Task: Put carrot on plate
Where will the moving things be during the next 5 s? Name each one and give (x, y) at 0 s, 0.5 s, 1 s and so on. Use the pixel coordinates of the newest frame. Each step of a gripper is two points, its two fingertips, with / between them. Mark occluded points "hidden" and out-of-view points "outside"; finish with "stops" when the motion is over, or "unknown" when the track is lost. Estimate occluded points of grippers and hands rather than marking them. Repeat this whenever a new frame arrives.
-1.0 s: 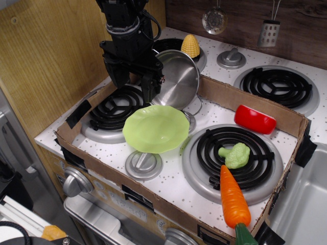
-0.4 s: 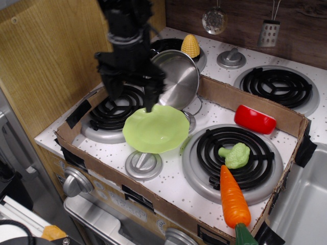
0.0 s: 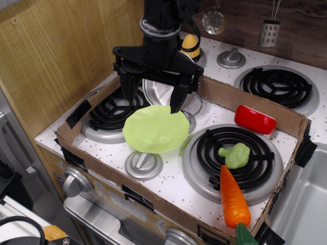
orange toy carrot: (236, 207) (236, 207) (236, 207) (236, 207) (236, 207) (239, 207) (224, 189) (177, 149) (145, 108) (151, 115) (158, 121)
green toy broccoli: (236, 156) (236, 156) (236, 156) (236, 156) hidden (236, 151) stops
black robot gripper: (129, 101)/(174, 112) (159, 134)/(211, 139) (181, 159)/(235, 159) (201, 181)/(255, 178) (218, 206)/(274, 203) (223, 222)/(271, 216) (208, 199)/(244, 198) (161, 157)/(196, 160) (134, 113)/(161, 118) (141, 119)/(167, 125) (148, 125)/(173, 131)

